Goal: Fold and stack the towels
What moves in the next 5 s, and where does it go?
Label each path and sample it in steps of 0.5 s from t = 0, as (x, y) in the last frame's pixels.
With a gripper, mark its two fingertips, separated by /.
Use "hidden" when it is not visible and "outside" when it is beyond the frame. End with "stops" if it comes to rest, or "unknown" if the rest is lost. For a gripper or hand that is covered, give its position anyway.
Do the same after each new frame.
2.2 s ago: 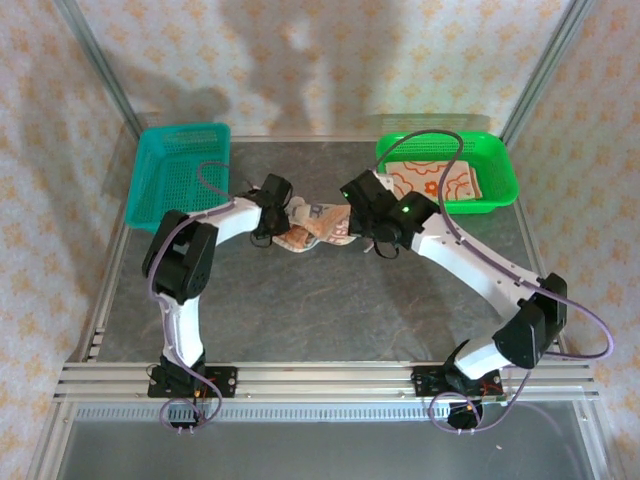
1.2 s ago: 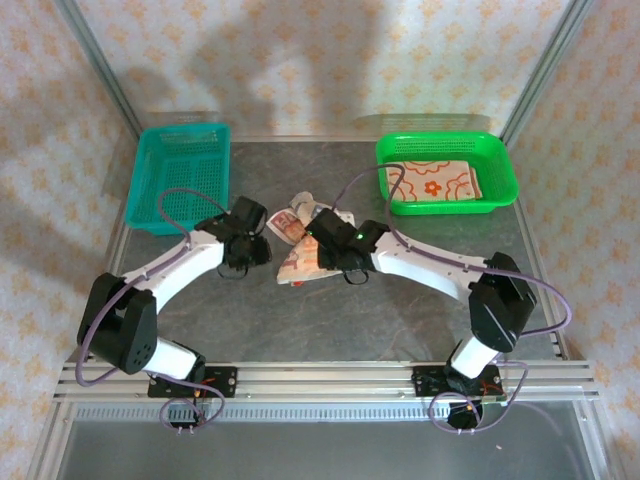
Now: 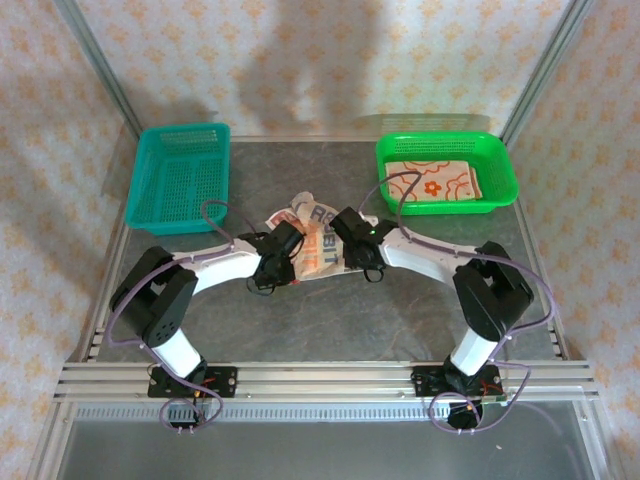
striped RABBIT-print towel: (315, 240) (315, 240) (315, 239) (314, 232) (308, 201) (304, 183) (302, 186) (305, 205) (308, 213) (311, 211) (313, 218)
robot's left gripper: (278, 280)/(282, 279) (280, 279)/(282, 278) (280, 278)/(282, 278) (283, 273)/(283, 273) (273, 174)/(273, 174) (243, 107)/(243, 107) (233, 136)/(234, 135) (221, 156)/(221, 156) (245, 131)/(245, 131) (265, 148)/(265, 148) (269, 192)/(269, 192)
robot's right gripper: (355, 258)/(368, 258) (354, 264)/(367, 265) (356, 262)/(368, 263) (364, 262)/(364, 262) (361, 184)/(361, 184) (362, 118)/(362, 118) (362, 136)/(362, 136) (369, 153)/(369, 153) (353, 136)/(353, 136) (348, 149)/(348, 149) (353, 190)/(353, 190)

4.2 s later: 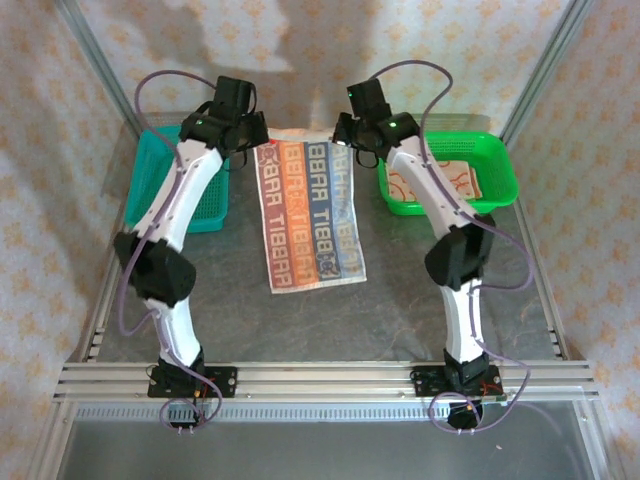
striped RABBIT-print towel: (309, 211) (313, 211) (313, 222) (313, 226) (312, 229) (313, 231) (313, 231) (314, 233) (314, 236) (314, 238) (313, 241)
robot's left gripper: (253, 132)/(253, 132) (269, 167)/(269, 167) (268, 203)/(268, 203) (267, 232)/(267, 232) (265, 232)/(265, 232) (270, 258)/(271, 258) (270, 262)/(270, 262) (268, 248)/(268, 248) (265, 248)/(265, 248) (267, 259)/(267, 259) (264, 279)/(277, 274)
robot's right gripper: (345, 133)/(345, 133) (349, 161)/(349, 161) (354, 195)/(354, 195) (352, 227)/(353, 228) (351, 228)/(353, 228) (353, 249)/(355, 250) (352, 255)/(354, 255) (353, 246)/(356, 247) (353, 244)/(356, 244) (355, 253)/(358, 254) (356, 269)/(369, 271)

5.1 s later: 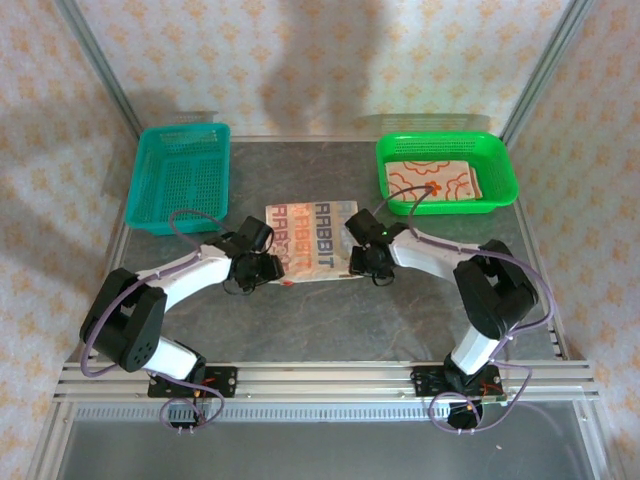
striped RABBIT-print towel: (313, 242) (313, 242) (308, 259) (307, 269) stops
robot's left gripper: (259, 281)/(277, 274) (276, 254)/(279, 254) (271, 278)/(273, 278) (269, 276)/(270, 276) (264, 236)/(264, 236) (264, 237)/(264, 237) (255, 227)/(266, 225) (256, 233)/(267, 231) stops
robot's right gripper: (357, 269)/(371, 271) (351, 251)/(355, 251) (348, 273)/(352, 274) (338, 273)/(343, 274) (344, 233)/(344, 233) (352, 234)/(352, 234) (350, 229)/(358, 230) (353, 226)/(362, 228) (349, 226)/(357, 229) (355, 228)/(356, 228) (348, 225)/(356, 228)

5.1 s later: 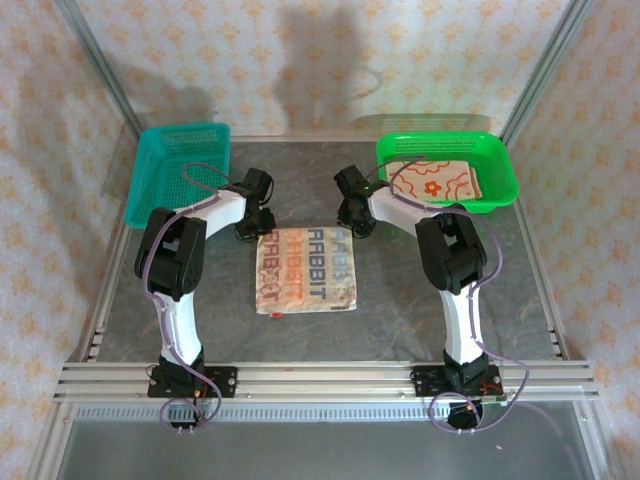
robot's left gripper: (260, 233)/(264, 232) (260, 233)/(264, 232) (264, 231)/(264, 231) (262, 219)/(262, 219) (264, 242)/(265, 242) (253, 271)/(271, 267) (257, 278)/(266, 273) (258, 286)/(266, 281) (262, 283)/(268, 278) (264, 287)/(270, 282) (266, 286)/(268, 285)
robot's right gripper: (347, 224)/(356, 228) (346, 228)/(350, 230) (348, 225)/(348, 225) (351, 214)/(351, 214) (352, 233)/(352, 233) (352, 257)/(365, 259) (349, 255)/(358, 258) (349, 261)/(358, 264) stops

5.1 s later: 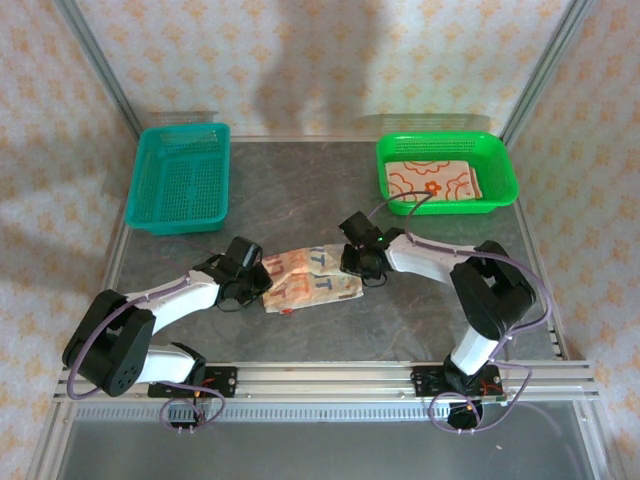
robot's left gripper: (266, 286)/(268, 285) (265, 275)/(265, 275) (256, 274)/(256, 274) (257, 291)/(257, 291) (261, 313)/(261, 313) (260, 320)/(271, 314) (266, 287)/(270, 285) (264, 292)/(266, 291) (253, 295)/(264, 292) (253, 303)/(261, 300) (254, 303)/(261, 301)
robot's right gripper: (348, 267)/(355, 269) (354, 266)/(354, 266) (357, 265)/(357, 265) (361, 275)/(361, 275) (364, 288)/(364, 288) (360, 291)/(371, 292) (351, 268)/(358, 268) (343, 269)/(352, 270) (346, 273)/(363, 274) (342, 277)/(358, 278) (343, 279)/(355, 279)

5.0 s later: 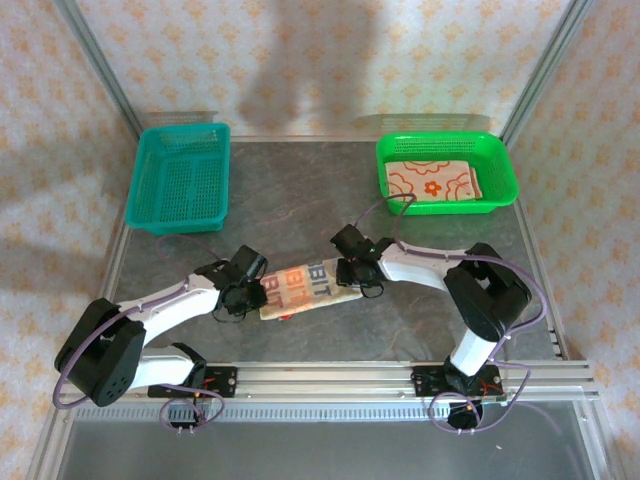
striped RABBIT-print towel: (309, 288) (310, 288) (331, 240) (347, 197) (385, 173) (404, 163) (408, 165) (420, 167) (429, 173) stops
robot's left gripper: (254, 303)/(261, 300) (251, 299)/(264, 294) (240, 271)/(273, 257) (235, 271)/(269, 257) (234, 267)/(268, 253) (240, 261)/(274, 248) (242, 258)/(277, 246) (242, 257)/(276, 245) (242, 257)/(276, 245) (233, 253)/(269, 242) (187, 237)/(226, 229)
robot's right gripper: (343, 279)/(355, 279) (350, 277)/(350, 277) (361, 213)/(362, 213) (374, 168)/(374, 168) (415, 148)/(416, 148) (444, 145)/(445, 145) (449, 151)/(450, 151) (457, 152)/(457, 152) (456, 156)/(465, 157) (443, 160)/(477, 163) (448, 179)/(483, 194)

